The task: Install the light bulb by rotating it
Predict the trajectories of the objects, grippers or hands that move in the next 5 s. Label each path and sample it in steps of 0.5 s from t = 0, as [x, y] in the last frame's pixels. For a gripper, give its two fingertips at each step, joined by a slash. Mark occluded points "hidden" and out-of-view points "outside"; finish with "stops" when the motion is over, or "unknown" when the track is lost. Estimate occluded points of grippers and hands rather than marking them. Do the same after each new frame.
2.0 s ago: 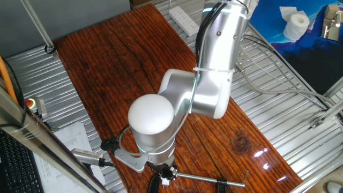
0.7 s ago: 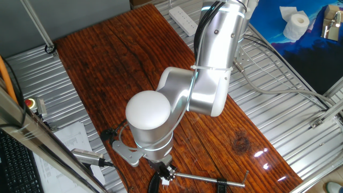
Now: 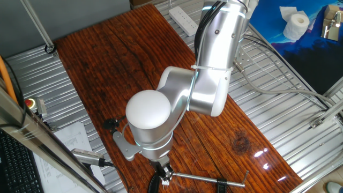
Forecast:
gripper: [165, 176]/[159, 167] [164, 175]/[159, 166] [163, 175]/[159, 165] [162, 175]/[159, 164] [162, 174]/[159, 164] [163, 175]/[159, 163] [167, 181]/[155, 159] [172, 180]/[151, 163] [172, 175]/[153, 171] [174, 170]/[153, 173] [174, 164]/[154, 174]

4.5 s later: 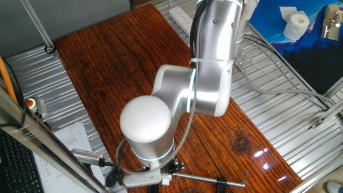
gripper: [174, 170]/[153, 173] [174, 164]/[154, 174] [172, 160]/[155, 173] [170, 161]/[154, 175] [170, 160]/[155, 175] [170, 160]/[156, 174] [169, 162]/[158, 173] [170, 163]/[158, 175] [170, 163]/[160, 173] stops

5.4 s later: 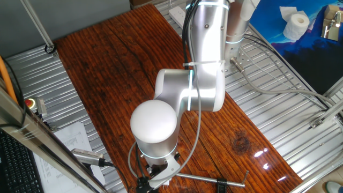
gripper: [170, 165]/[160, 172] [170, 166]/[160, 171] [170, 167]/[159, 170] [171, 168]/[159, 169] [171, 169]/[159, 168] [170, 170]/[159, 167] [170, 171]/[160, 166] [169, 172]/[160, 165] [168, 173]/[161, 164] stops

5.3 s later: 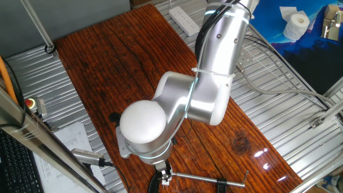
gripper: [166, 174]/[163, 162] [166, 174]/[163, 162] [167, 177]/[161, 159] [171, 178]/[158, 161] [175, 174]/[156, 165] [174, 169]/[158, 170] [173, 166]/[158, 173] [171, 164]/[159, 174] [169, 163]/[158, 175] [169, 163]/[159, 175] [168, 164]/[160, 173]

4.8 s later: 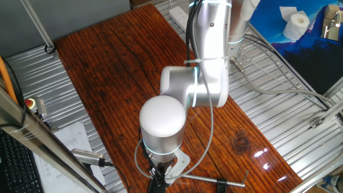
black C-clamp with steel screw: [195, 183] [195, 183] [195, 183] [195, 183] [195, 183] [195, 183] [193, 185] [190, 188] [187, 189] stops
gripper: [168, 163]/[159, 174] [168, 164]/[160, 172] [167, 162]/[159, 170] [167, 162]/[158, 170] stops

